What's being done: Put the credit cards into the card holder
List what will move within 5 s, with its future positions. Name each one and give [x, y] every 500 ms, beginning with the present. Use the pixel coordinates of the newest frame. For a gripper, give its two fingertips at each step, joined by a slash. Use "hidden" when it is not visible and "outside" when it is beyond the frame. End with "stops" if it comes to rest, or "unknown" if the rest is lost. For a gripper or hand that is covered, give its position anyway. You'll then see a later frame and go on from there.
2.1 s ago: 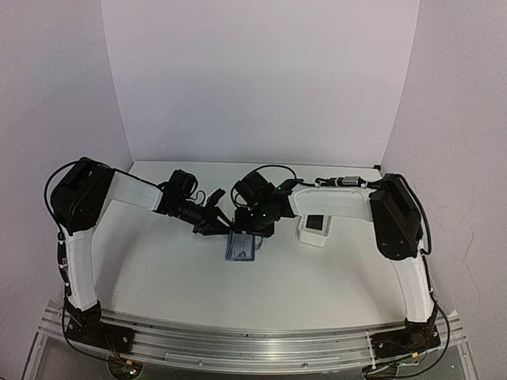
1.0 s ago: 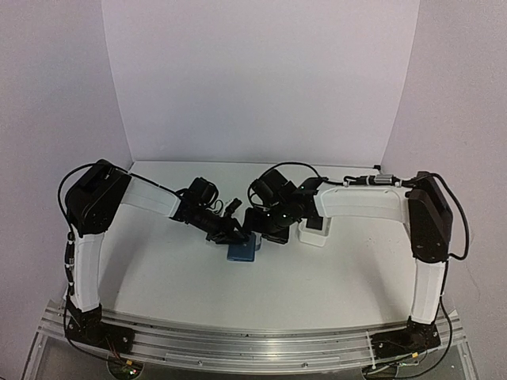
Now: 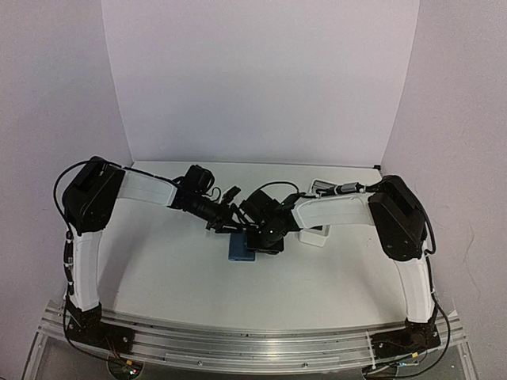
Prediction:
blue card holder: [242, 246] [243, 245] [244, 244] [245, 243] [245, 243] [245, 243] [245, 242] [243, 238] [240, 235] stops
robot's left gripper: [242, 230]/[248, 225] [235, 224]/[232, 244] [238, 239]/[234, 255] [239, 239]/[235, 256] [239, 239]/[235, 255] [239, 239]/[235, 255] [239, 239]/[235, 255] [234, 218]/[230, 233] [230, 223]/[240, 226] [232, 232]/[240, 228] [236, 236]/[237, 235]
robot's right gripper: [249, 248]/[262, 249] [247, 248]/[260, 248] [246, 246]/[259, 246] [252, 223]/[267, 226] [261, 226]/[270, 229] [254, 232]/[260, 234] [251, 234]/[254, 236] [249, 234]/[252, 235] stops

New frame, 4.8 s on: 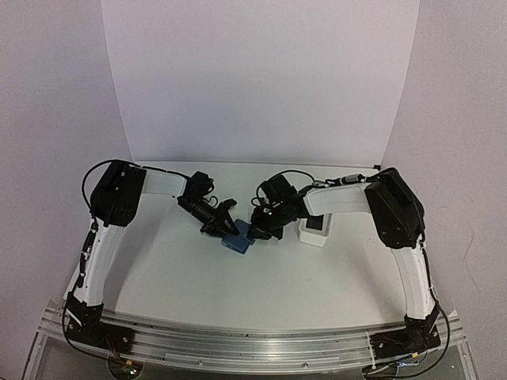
blue card holder: [238, 236] [238, 231] [231, 179] [218, 156] [218, 160] [218, 164] [219, 168] [223, 166] [230, 163] [234, 159] [233, 153]
robot's left gripper: [235, 237]/[238, 234] [234, 231]/[235, 231] [226, 177]/[226, 178] [210, 158]/[209, 160] [207, 166]/[206, 167] [209, 168]/[208, 170] [213, 168]/[212, 169] [219, 167]/[218, 169] [226, 166]/[226, 167] [226, 156]/[227, 157] [225, 151]/[225, 152]
robot's right gripper: [249, 236]/[250, 236] [247, 227]/[252, 229] [256, 180]/[268, 177] [261, 176]/[271, 157] [244, 177]/[245, 163] [234, 181]/[232, 168] [230, 181]/[229, 167] [228, 181]/[228, 167] [226, 181]/[229, 164] [237, 190]/[248, 171] [239, 168]/[246, 157]

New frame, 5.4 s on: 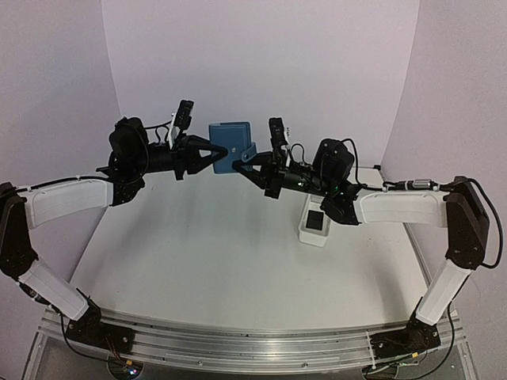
blue card holder: [231, 148] [234, 156] [234, 155] [232, 148] [232, 143] [233, 144] [234, 144] [236, 143] [236, 145] [233, 154] [230, 165]
robot's left gripper: [226, 150]/[226, 151] [222, 147]/[215, 159] [230, 152]/[229, 153] [228, 142]/[228, 143] [229, 138]/[229, 140] [230, 138]/[230, 141] [230, 141]/[230, 143] [234, 139]/[235, 141] [235, 140]/[236, 142] [229, 150]/[229, 152] [227, 158]/[226, 160]
robot's right gripper: [234, 164]/[235, 163] [239, 172]/[240, 171] [237, 174]/[237, 173] [261, 177]/[265, 168] [262, 162]/[261, 163] [259, 146]/[257, 148] [256, 149]/[255, 149] [250, 150]/[250, 150] [248, 161]/[248, 161] [263, 140]/[271, 129] [254, 176]/[257, 156]

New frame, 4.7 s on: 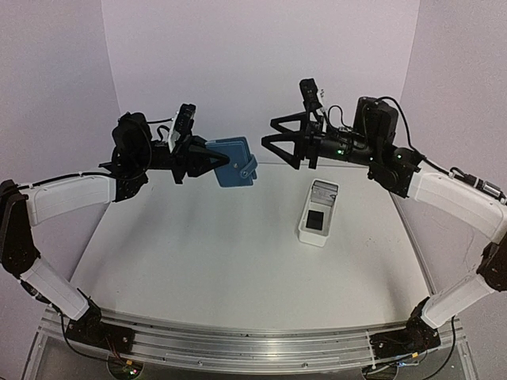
robot's right gripper: [263, 141]/[272, 125] [254, 174]/[256, 156] [252, 176]/[251, 156] [250, 185]/[248, 164] [244, 184]/[243, 168] [242, 184]/[240, 163] [259, 175]/[257, 157] [253, 177]/[251, 166] [242, 183]/[241, 174] [240, 175]/[239, 168] [237, 176]/[237, 169]

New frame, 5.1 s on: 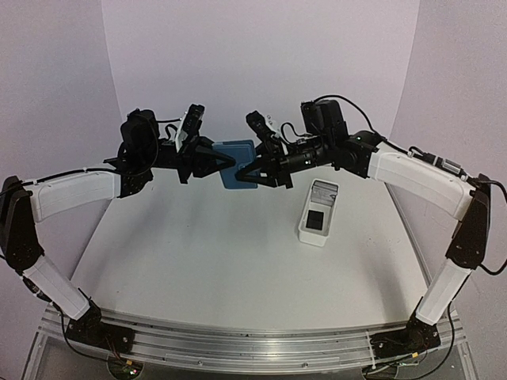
blue card holder: [236, 165] [235, 163] [235, 164] [235, 166] [234, 168] [234, 165] [234, 197] [235, 216] [234, 216] [232, 215] [231, 220]
robot's left gripper: [235, 158]/[234, 160] [235, 155]/[235, 157] [241, 158]/[236, 170] [238, 161]/[238, 163] [239, 161]/[238, 163] [238, 159]/[238, 161] [220, 147]/[221, 155] [213, 201]/[216, 203] [228, 223]/[229, 223] [233, 212]/[234, 212] [232, 215]/[232, 215]
robot's right gripper: [237, 176]/[237, 169] [236, 172]/[236, 169] [235, 173]/[235, 171] [232, 177]/[233, 173] [241, 192]/[243, 183] [242, 177]/[243, 173] [237, 187]/[238, 187] [238, 230]/[238, 230] stops

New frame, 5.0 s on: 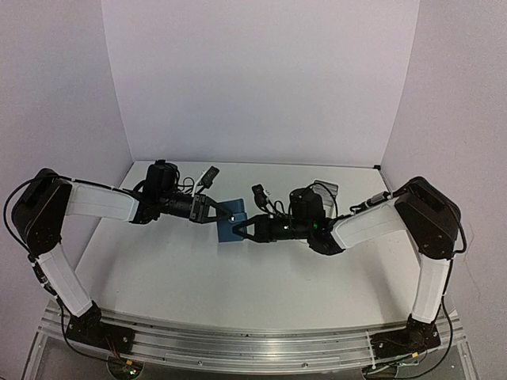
blue card holder: [231, 220] [231, 219] [231, 218] [231, 225] [232, 241] [232, 245] [232, 246] [231, 248] [230, 246] [228, 249] [225, 250]
robot's left gripper: [231, 216]/[231, 216] [230, 217]/[231, 217] [230, 218]/[230, 218] [229, 222]/[229, 222] [227, 238]/[227, 238] [232, 243]/[232, 243] [232, 244]/[232, 244] [231, 245]/[231, 245] [230, 243]/[230, 243] [228, 245]/[228, 245] [226, 249]/[226, 249]
robot's right gripper: [234, 230]/[235, 230] [233, 228]/[234, 228] [233, 228]/[234, 228] [233, 231]/[234, 231] [234, 249]/[234, 249] [234, 251]/[235, 252] [232, 249]/[236, 253] [235, 244]/[241, 251] [235, 236]/[245, 243] [240, 234]/[251, 239] [237, 238]/[249, 241]

